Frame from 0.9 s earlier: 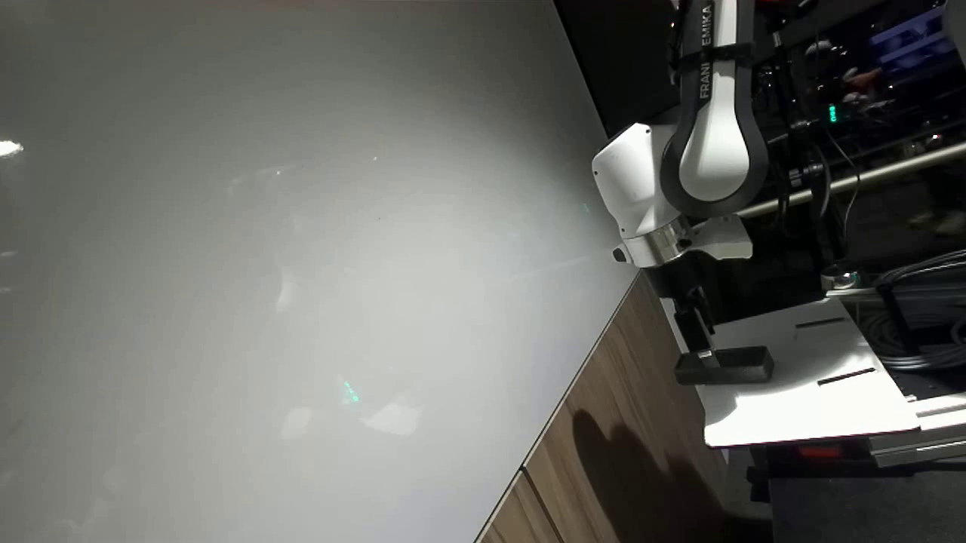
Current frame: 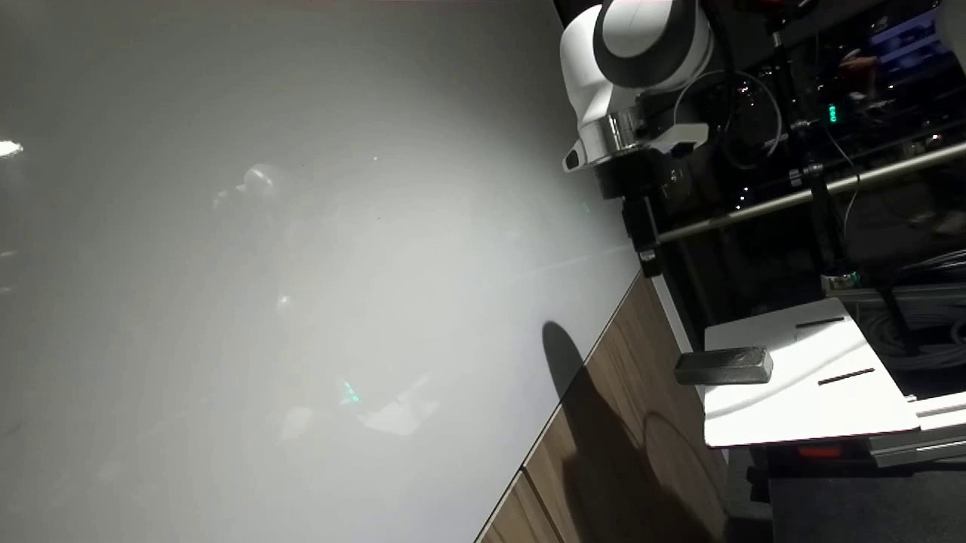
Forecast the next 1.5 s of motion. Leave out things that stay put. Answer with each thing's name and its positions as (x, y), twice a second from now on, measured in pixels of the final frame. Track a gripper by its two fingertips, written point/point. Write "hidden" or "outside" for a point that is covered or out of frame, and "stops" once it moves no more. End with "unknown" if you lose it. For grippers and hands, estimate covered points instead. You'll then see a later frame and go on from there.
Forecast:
gripper: (650, 266)/(655, 277) (652, 228)/(658, 230) stops

